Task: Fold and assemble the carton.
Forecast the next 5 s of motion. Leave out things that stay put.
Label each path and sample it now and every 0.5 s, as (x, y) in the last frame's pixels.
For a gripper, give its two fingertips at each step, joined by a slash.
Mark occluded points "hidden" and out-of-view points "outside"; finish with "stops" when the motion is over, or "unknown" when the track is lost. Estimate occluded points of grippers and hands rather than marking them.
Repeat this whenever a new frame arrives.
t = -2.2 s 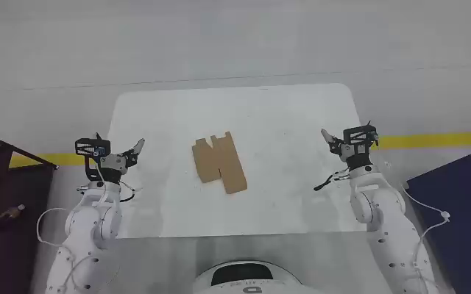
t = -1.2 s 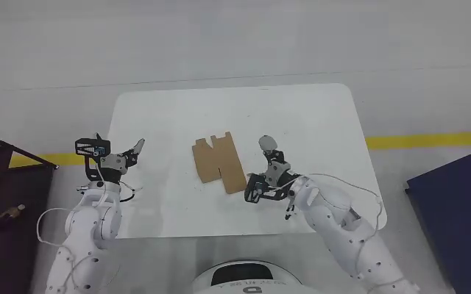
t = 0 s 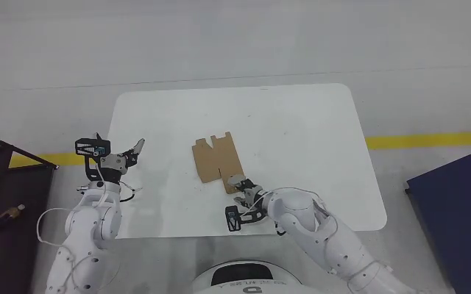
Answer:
brown cardboard carton: (219, 161) (219, 160) (217, 155) (217, 151) (221, 153) (223, 155) (220, 153) (219, 152) (219, 151) (212, 145) (205, 140)
left gripper: (97, 133)/(144, 139) (97, 133)/(144, 139) (97, 133)/(144, 139) (97, 133)/(144, 139) (105, 136)/(149, 145) (141, 147)/(174, 172) (168, 153)/(192, 183) (184, 155)/(197, 171) (200, 157)/(202, 159) stops
right gripper: (233, 198)/(228, 179) (232, 192)/(227, 174) (235, 178)/(233, 171) (241, 172)/(240, 169) (247, 164)/(247, 161) (248, 159)/(248, 156) (237, 144)/(238, 141) (237, 145)/(238, 142) (236, 146)/(238, 143) (235, 152)/(247, 138) (234, 159)/(256, 132)

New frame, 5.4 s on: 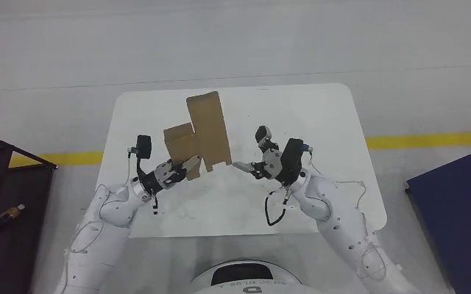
brown cardboard carton: (200, 136) (205, 139) (209, 143) (216, 141) (225, 130) (241, 114) (269, 91) (288, 77) (273, 83) (253, 91) (251, 93)
left gripper: (199, 159)/(199, 157) (203, 163)/(204, 160) (207, 166)/(208, 164) (201, 162)/(203, 165) (181, 146)/(183, 162) (171, 138)/(174, 161) (171, 138)/(174, 161) (171, 138)/(174, 161) (171, 138)/(174, 161) (171, 138)/(174, 161) (174, 137)/(173, 156)
right gripper: (233, 164)/(263, 127) (230, 161)/(249, 140) (226, 159)/(234, 152) (227, 153)/(229, 155) (235, 142)/(237, 145) (253, 124)/(253, 126) (274, 104)/(273, 104) (281, 97)/(280, 94) (274, 100)/(272, 98) (263, 103)/(262, 105) (258, 103)/(260, 106)

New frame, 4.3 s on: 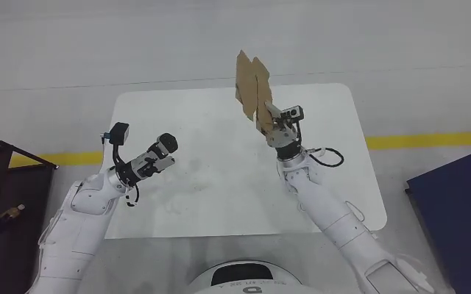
brown cardboard carton: (254, 90) (251, 94) (250, 93) (240, 95) (232, 97) (231, 101) (226, 107) (214, 111) (214, 116) (214, 117) (218, 118)
left gripper: (171, 138)/(174, 161) (171, 138)/(174, 161) (178, 135)/(171, 148) (203, 135)/(201, 142) (225, 135)/(228, 136) (227, 136)/(229, 135) (223, 138)/(224, 137) (211, 144)/(212, 142) (210, 150)/(212, 148) (210, 153)/(211, 151) (206, 150)/(206, 152)
right gripper: (266, 102)/(263, 104) (259, 104)/(261, 107) (258, 101)/(259, 104) (247, 105)/(249, 108) (238, 108)/(240, 111) (238, 110)/(239, 113) (265, 103)/(254, 111) (288, 94)/(257, 110) (273, 99)/(258, 114) (261, 107)/(263, 107) (267, 104)/(271, 104)

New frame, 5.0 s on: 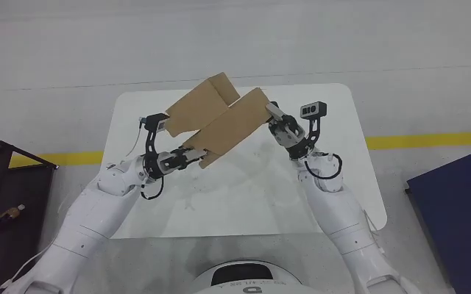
brown cardboard carton: (218, 118) (218, 115) (217, 113) (215, 113) (220, 112) (224, 110) (219, 102) (216, 102) (210, 108) (208, 113) (201, 115)
left gripper: (206, 150)/(206, 152) (189, 136)/(182, 144) (175, 125)/(161, 135) (181, 129)/(169, 123) (181, 129)/(180, 126) (192, 138)/(189, 134) (188, 134)/(178, 130) (201, 140)/(187, 132) (209, 135)/(191, 128) (201, 136)/(191, 133) (189, 136)/(184, 134)
right gripper: (267, 104)/(271, 104) (266, 104)/(270, 102) (263, 103)/(268, 101) (260, 102)/(265, 101) (263, 100)/(267, 99) (263, 94)/(269, 93) (264, 90)/(269, 90) (263, 90)/(268, 90) (260, 96)/(265, 95) (256, 100)/(260, 99) (261, 102)/(256, 104)

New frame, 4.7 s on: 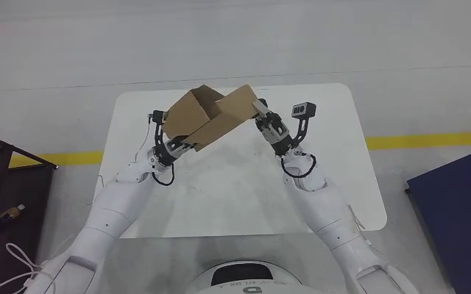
brown cardboard carton: (207, 115) (196, 114) (186, 113) (187, 119) (205, 136) (210, 142) (210, 147) (211, 148) (224, 141) (234, 132) (231, 142)
left gripper: (197, 137)/(191, 135) (184, 136)/(179, 133) (171, 134)/(167, 132) (169, 137)/(167, 135) (186, 146)/(184, 144) (191, 148)/(189, 146) (189, 149)/(187, 147) (191, 146)/(189, 147) (192, 132)/(192, 144) (189, 131)/(191, 144) (198, 130)/(196, 145)
right gripper: (254, 102)/(258, 101) (266, 101)/(255, 106) (277, 100)/(252, 112) (272, 108)/(246, 119) (242, 127)/(235, 130) (226, 137)/(228, 135) (218, 145)/(222, 144) (217, 146)/(222, 147) (235, 134)/(238, 136) (251, 121)/(252, 125) (245, 129)/(245, 133)

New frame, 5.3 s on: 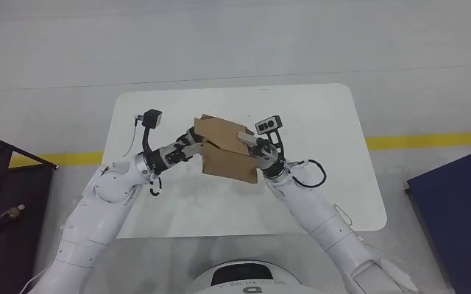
brown cardboard carton: (228, 148) (224, 153) (227, 146) (230, 148) (232, 147) (235, 143) (240, 138) (251, 142) (251, 142) (252, 142) (251, 146)
left gripper: (200, 131)/(202, 146) (197, 129)/(192, 148) (192, 126)/(192, 143) (198, 126)/(199, 144) (198, 126)/(200, 143) (191, 123)/(191, 141) (194, 125)/(195, 145) (207, 116)/(204, 132) (218, 108)/(228, 126) (217, 108)/(235, 129) (217, 112)/(237, 132)
right gripper: (237, 134)/(238, 137) (238, 138)/(239, 142) (242, 132)/(243, 136) (243, 135)/(244, 139) (246, 134)/(246, 138) (252, 127)/(251, 131) (257, 123)/(255, 127) (265, 126)/(262, 130) (264, 127)/(261, 131) (265, 130)/(262, 133) (263, 134)/(261, 137)

